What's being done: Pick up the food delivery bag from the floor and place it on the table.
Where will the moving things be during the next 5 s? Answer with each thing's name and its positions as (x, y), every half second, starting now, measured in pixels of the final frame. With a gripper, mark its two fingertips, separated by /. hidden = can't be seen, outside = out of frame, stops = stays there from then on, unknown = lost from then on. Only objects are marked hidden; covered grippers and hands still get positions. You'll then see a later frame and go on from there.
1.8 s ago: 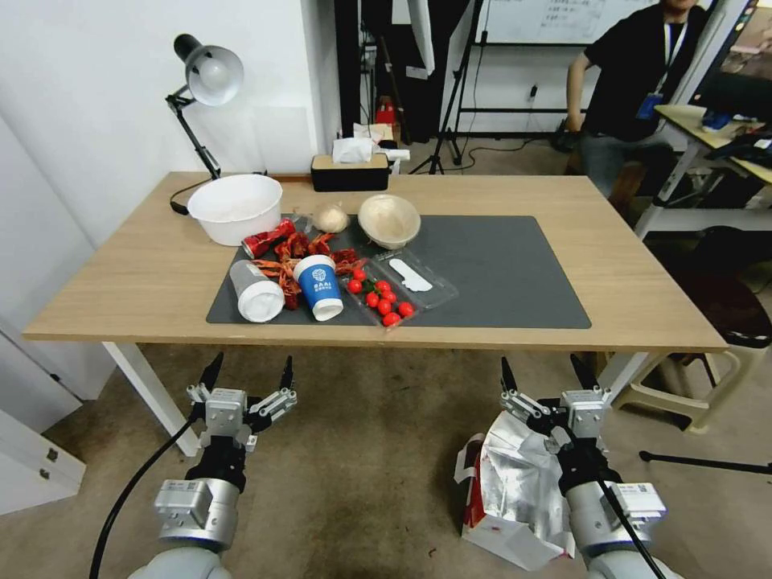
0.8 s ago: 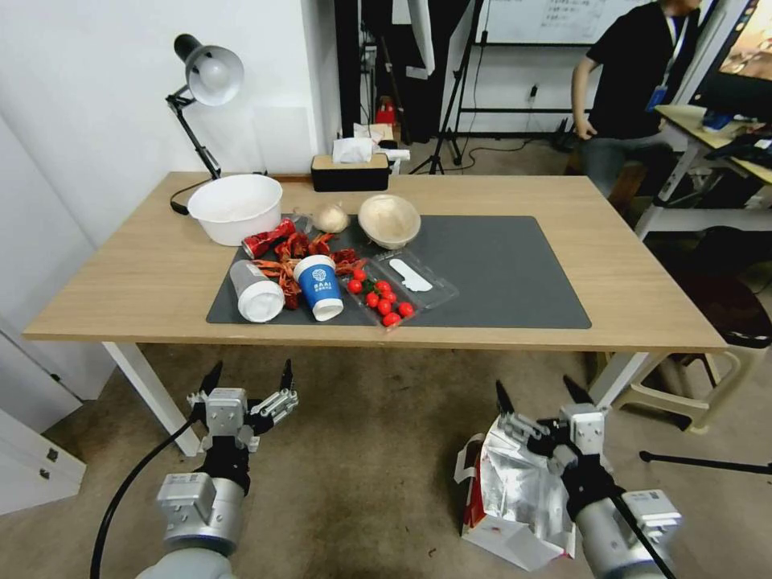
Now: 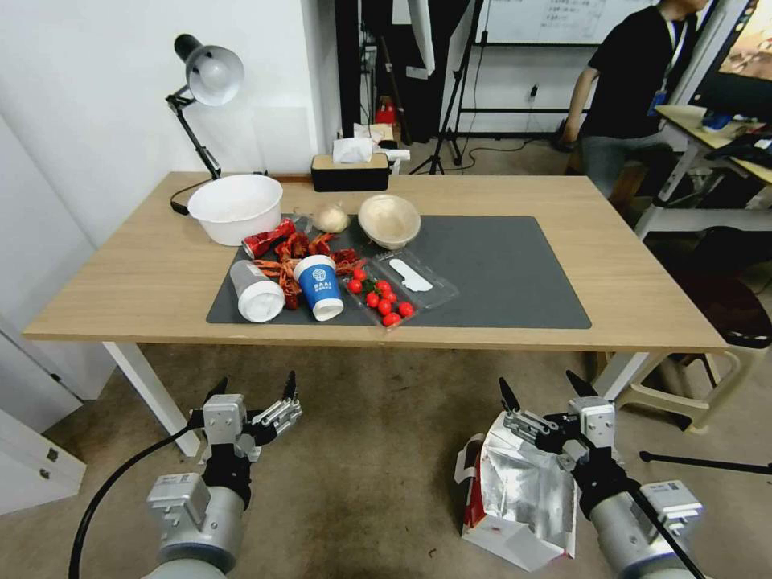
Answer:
red and white delivery bag: (519, 491) (519, 491) (522, 489) (525, 487) (527, 484) (530, 481) (532, 479) (534, 476) (537, 472) (539, 469) (543, 465)
robot's left gripper: (230, 379)/(295, 372) (232, 380)/(296, 374) (233, 380)/(297, 375) (234, 382)/(298, 377) (236, 384)/(299, 379) (235, 384)/(299, 379) (235, 384)/(299, 379) (236, 384)/(299, 380) (238, 383)/(301, 383) stops

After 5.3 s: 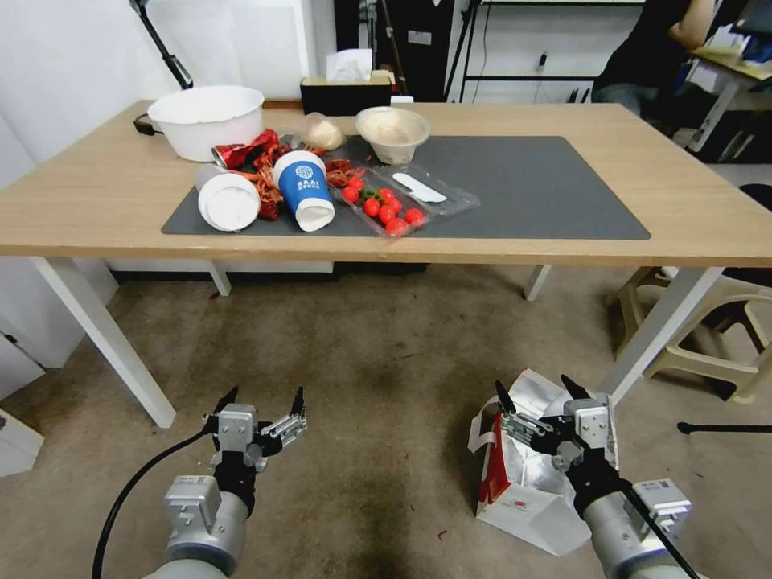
red and white delivery bag: (545, 463) (549, 460) (552, 457) (557, 454) (561, 450) (565, 446) (568, 443) (572, 441) stops
robot's right gripper: (563, 377)/(500, 383) (562, 382)/(499, 388) (562, 382)/(499, 388) (560, 385)/(498, 390) (560, 386)/(498, 391) (562, 386)/(499, 392) (562, 387)/(500, 392) (562, 389)/(500, 394) (561, 390)/(499, 395) (609, 369)/(545, 374) (673, 353)/(609, 352)

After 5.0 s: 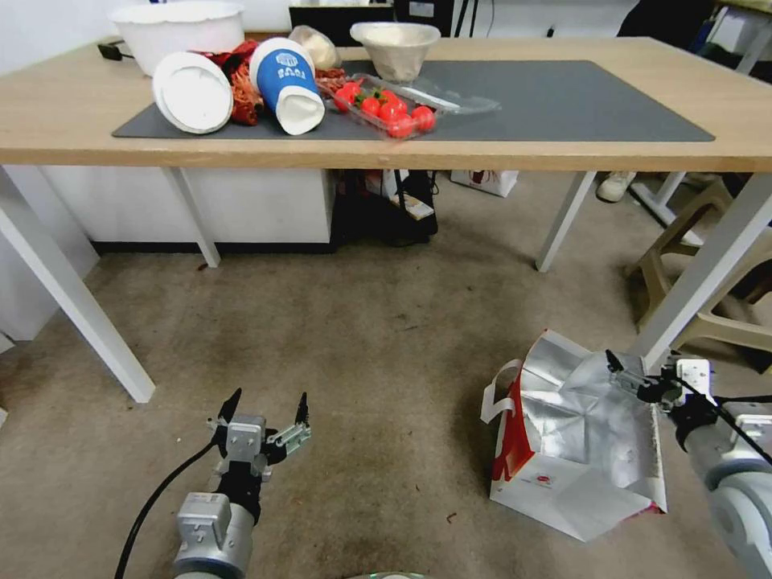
red and white delivery bag: (574, 439) (574, 439) (574, 439) (574, 439) (573, 438) (575, 435) (573, 430) (552, 427) (516, 430) (475, 441) (458, 459)
robot's right gripper: (673, 353)/(609, 352) (680, 365)/(619, 365) (665, 374)/(608, 375) (643, 387)/(600, 388) (624, 389)/(610, 389) (617, 391)/(617, 391) (609, 373)/(609, 373) (567, 346)/(567, 346) (523, 338)/(523, 338) (498, 349)/(498, 349) (501, 363)/(501, 363)

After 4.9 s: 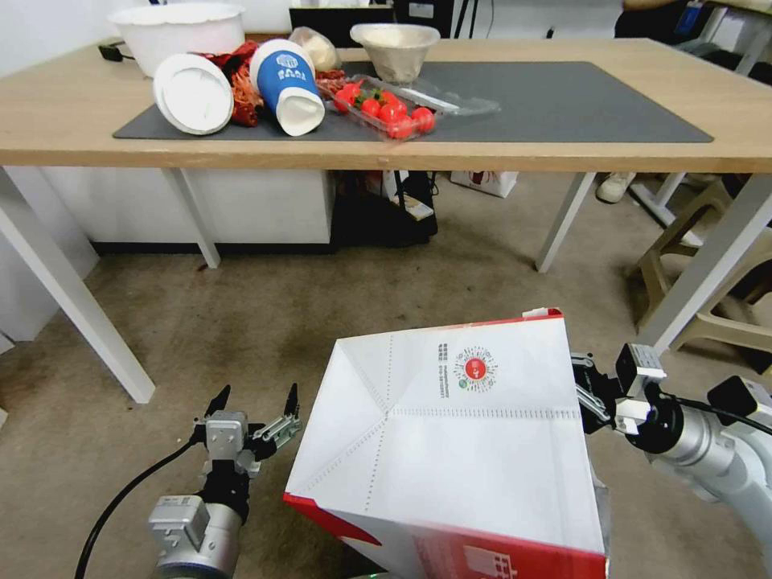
red and white delivery bag: (456, 456) (466, 472) (471, 483) (472, 488) (471, 493) (472, 495) (473, 495) stops
robot's right gripper: (501, 358)/(502, 358) (509, 374)/(509, 374) (517, 384)/(518, 385) (518, 391)/(518, 392) (516, 395)/(516, 396) (517, 397)/(517, 397) (516, 398)/(517, 398) (518, 400)/(518, 401) stops

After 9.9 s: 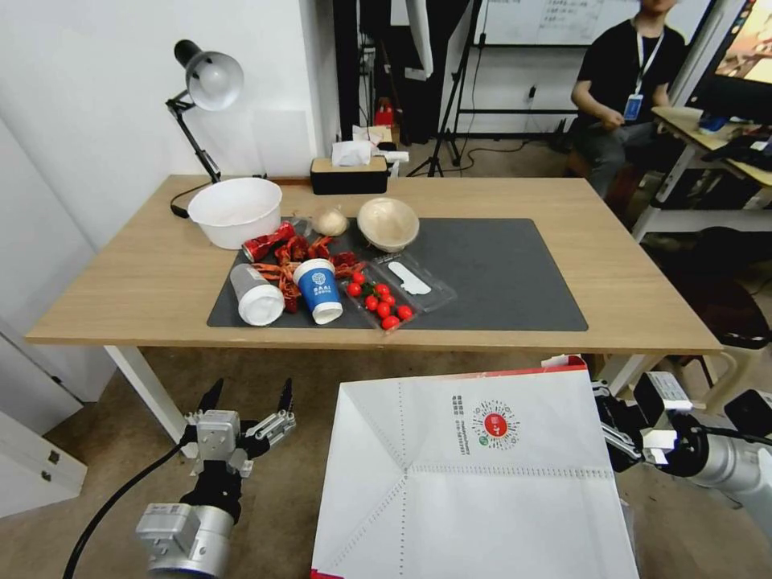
red and white delivery bag: (474, 493) (474, 493) (481, 484) (532, 420) (574, 302) (598, 253) (608, 245) (613, 240) (609, 234) (599, 229) (587, 226)
robot's right gripper: (520, 401)/(520, 401) (519, 401)/(519, 401) (522, 394)/(523, 394) (580, 327)/(580, 327) (676, 178)/(676, 178) (703, 151)/(702, 151) (689, 159)/(689, 159) (699, 167)/(699, 167) (692, 178)/(692, 178) (673, 183)/(673, 183) (677, 178)/(675, 177)

